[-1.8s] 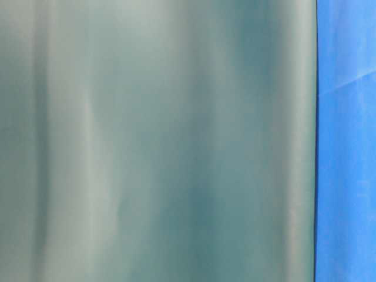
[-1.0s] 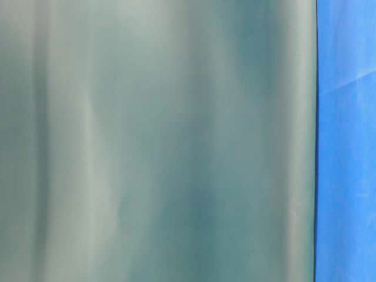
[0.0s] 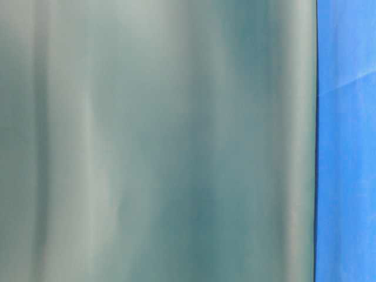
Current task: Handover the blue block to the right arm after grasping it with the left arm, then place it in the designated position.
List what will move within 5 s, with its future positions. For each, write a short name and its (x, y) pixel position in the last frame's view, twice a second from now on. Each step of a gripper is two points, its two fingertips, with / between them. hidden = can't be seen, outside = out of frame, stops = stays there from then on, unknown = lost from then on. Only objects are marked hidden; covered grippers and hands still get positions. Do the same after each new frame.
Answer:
left gripper: outside outside (120, 75)/(136, 89) (140, 70)/(153, 85) (222, 66)/(219, 80) (252, 77)/(243, 86) (257, 81)/(247, 89) (257, 81)/(247, 89) (298, 83)/(284, 91) (365, 82)/(358, 92) outside

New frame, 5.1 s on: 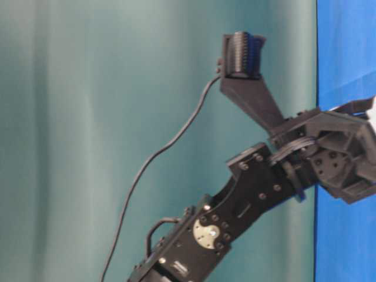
blue block: hidden hidden hidden (355, 92) (287, 94) (219, 97) (179, 99) (178, 99) (160, 107) (129, 131) (98, 156)
left gripper: outside outside outside (375, 88)/(370, 94) (309, 90)/(303, 99) (242, 92)/(236, 103) (202, 93)/(196, 106) (202, 93)/(196, 106) (182, 95)/(181, 109) (145, 118)/(152, 126) (108, 141)/(123, 144)

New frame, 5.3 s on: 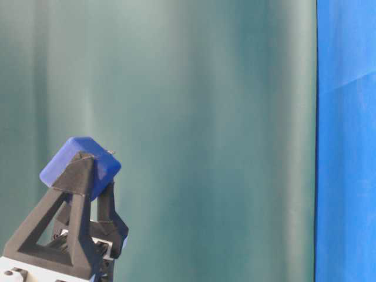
blue block: (81, 170) (87, 172) (89, 173) (89, 173) (89, 173) (89, 173) (89, 173) (89, 173) (88, 173) stops
left gripper: (86, 154)/(106, 154) (95, 156)/(113, 156) stops

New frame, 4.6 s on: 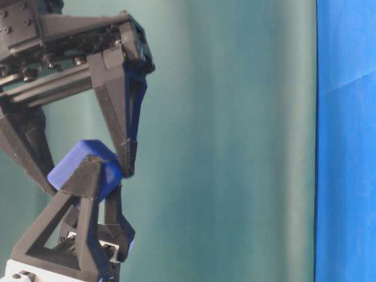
blue block: (87, 173) (85, 173) (83, 174) (83, 174) (83, 172) (78, 149) (67, 98) (57, 47) (64, 35) (74, 32) (80, 30)
left gripper: (95, 157)/(113, 157) (93, 157)/(112, 157) (91, 157)/(111, 158) (91, 157)/(111, 158) (88, 159)/(111, 157) (83, 169)/(111, 163) (81, 188)/(108, 178) (79, 206)/(106, 194) (78, 210)/(105, 197) stops
right gripper: (128, 175)/(54, 195) (126, 178)/(55, 196) (125, 181)/(56, 197) (125, 182)/(56, 197) (125, 179)/(57, 195) (120, 156)/(54, 171) (108, 106)/(47, 122) (96, 56)/(39, 73) (89, 44)/(54, 51) (83, 41)/(73, 36) (90, 40)/(79, 35)

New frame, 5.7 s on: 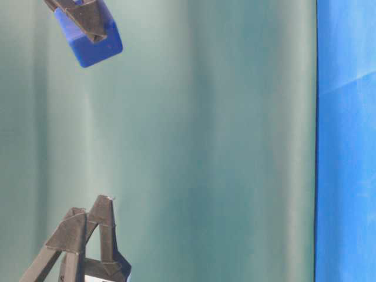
blue block: (89, 29) (128, 11) (164, 0) (168, 0) (207, 2) (312, 59) hidden hidden hidden hidden hidden
right gripper: (99, 39)/(86, 34) (138, 14)/(124, 13) outside outside (225, 1)/(206, 3) (344, 57)/(315, 62) (357, 72)/(339, 76) (369, 88)/(362, 89) (375, 98)/(375, 97) (375, 101)/(375, 98) (372, 96)/(354, 99)

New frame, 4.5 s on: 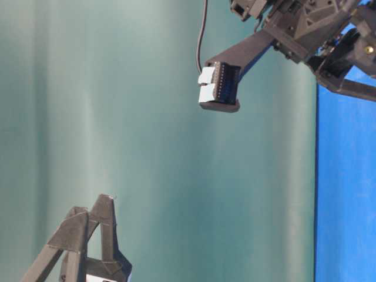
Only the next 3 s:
left gripper: (81, 209)/(106, 196) (80, 209)/(106, 196) (78, 208)/(105, 195) (75, 207)/(102, 195) (72, 206)/(100, 194) stops
right gripper: (375, 101)/(375, 98) (372, 95)/(354, 99) (224, 38)/(217, 50) (171, 27)/(170, 44) (118, 17)/(122, 38) (77, 27)/(95, 50) (74, 31)/(94, 54)

